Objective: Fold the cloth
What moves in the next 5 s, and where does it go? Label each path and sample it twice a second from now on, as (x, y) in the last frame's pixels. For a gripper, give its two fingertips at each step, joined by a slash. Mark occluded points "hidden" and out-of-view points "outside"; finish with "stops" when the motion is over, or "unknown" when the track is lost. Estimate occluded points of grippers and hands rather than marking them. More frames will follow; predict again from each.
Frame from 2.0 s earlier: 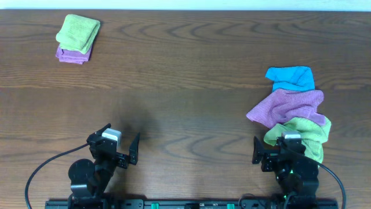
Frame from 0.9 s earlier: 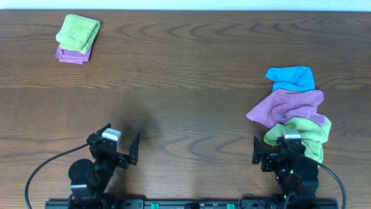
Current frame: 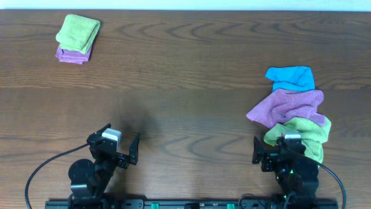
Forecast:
robot's right gripper: (256, 138)/(285, 136) (260, 126)/(285, 131) (292, 102)/(311, 112) (277, 61)/(305, 75) (270, 54)/(297, 64) (277, 66)/(302, 72) (287, 77)/(287, 77) (290, 60)/(290, 60) (274, 67)/(294, 71) (274, 75)/(286, 77) (276, 73)/(276, 73)

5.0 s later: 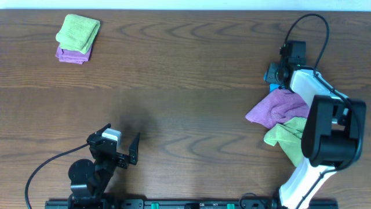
blue cloth: (289, 78) (259, 26) (157, 51) (163, 99) (163, 99) (163, 99) (162, 99) (159, 103) (158, 99) (159, 91) (161, 84)
robot's right gripper: (276, 73)/(276, 73) (260, 12)/(260, 12) (184, 21)/(187, 19) (198, 67)/(222, 60) (188, 120)/(203, 114) (182, 117)/(193, 111) (181, 115)/(189, 110) (189, 116)/(189, 116) (172, 81)/(173, 81) (141, 37)/(167, 24) (186, 67)/(186, 67)

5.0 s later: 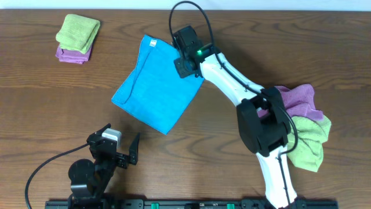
blue cloth: (161, 84) (161, 84) (180, 77) (181, 76) (182, 76) (184, 75) (184, 75) (184, 75) (184, 75) (182, 77) (178, 79)
robot's left gripper: (111, 125)/(139, 134) (111, 125)/(139, 134) (111, 125)/(139, 134) (111, 125)/(139, 134) (111, 125)/(139, 134) (133, 132)/(155, 144) (141, 131)/(157, 141) (136, 111)/(160, 118) (145, 96)/(168, 110) (155, 95)/(170, 107) (148, 100)/(155, 105)
robot's right gripper: (186, 67)/(186, 67) (194, 81)/(194, 81) (209, 59)/(209, 59) (212, 60)/(212, 60) (218, 59)/(238, 49) (227, 119)/(255, 100) (241, 155)/(267, 128) (243, 160)/(271, 136) (241, 152)/(269, 129) stops

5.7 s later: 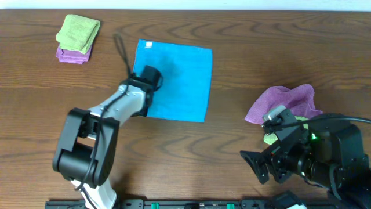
robot's left gripper: (126, 109)/(126, 109) (121, 111)/(140, 112) (124, 119)/(136, 120) (118, 108)/(135, 106) (122, 116)/(138, 111) (127, 124)/(141, 119) (131, 120)/(141, 116) (140, 118)/(140, 118) (143, 119)/(144, 119) (144, 119)/(145, 119) (143, 116)/(144, 116)
robot's right gripper: (241, 152)/(269, 129) (218, 137)/(243, 122) (206, 140)/(227, 132) (206, 131)/(220, 127) (205, 126)/(217, 125) (202, 125)/(211, 125) (201, 123)/(211, 122) (207, 121)/(215, 121) (209, 117)/(216, 117) (210, 115)/(210, 115) (217, 118)/(217, 118)

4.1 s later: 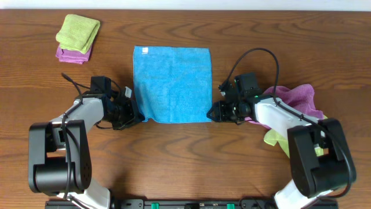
blue cloth: (172, 85) (172, 85) (173, 86) (173, 87) (173, 87) (173, 87) (174, 86) (176, 86) (175, 81) (173, 73) (174, 67)
robot's left gripper: (144, 119)/(144, 119) (144, 119)/(145, 119) (142, 112)/(143, 112) (138, 110)/(139, 110) (138, 110)/(138, 110) (138, 110)/(138, 110) (138, 110)/(138, 110) (137, 112)/(137, 112) (134, 100)/(134, 100) (133, 78)/(133, 78) (134, 55)/(134, 55)
robot's right gripper: (208, 116)/(216, 116) (210, 116)/(210, 116) (218, 114)/(218, 114) (211, 115)/(221, 115) (208, 120)/(217, 120) (208, 121)/(216, 121) (211, 122)/(211, 122) (221, 109)/(221, 109) (217, 91)/(217, 91) (208, 65)/(208, 65) (212, 49)/(212, 49)

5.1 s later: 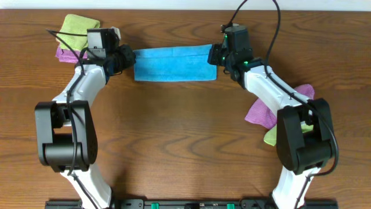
blue cloth: (174, 64) (174, 68) (173, 69) (173, 68) (174, 68) (174, 68) (174, 69) (175, 71) stops
robot's left gripper: (134, 56)/(134, 56) (134, 69)/(134, 69) (132, 69)/(133, 69) (133, 76)/(142, 73) (131, 65)/(132, 65) (135, 69)/(135, 69) (137, 76)/(137, 75) (137, 65)/(137, 65) (143, 74)/(143, 74) (143, 81)/(143, 81) (143, 81)/(143, 81)
robot's right gripper: (213, 50)/(213, 50) (209, 60)/(209, 60) (208, 61)/(208, 61) (205, 59)/(212, 60) (219, 43)/(219, 43) (206, 59)/(206, 59) (208, 72)/(208, 72) (210, 77)/(210, 77) (218, 61)/(218, 61) (213, 68)/(225, 69) (208, 70)/(221, 71)

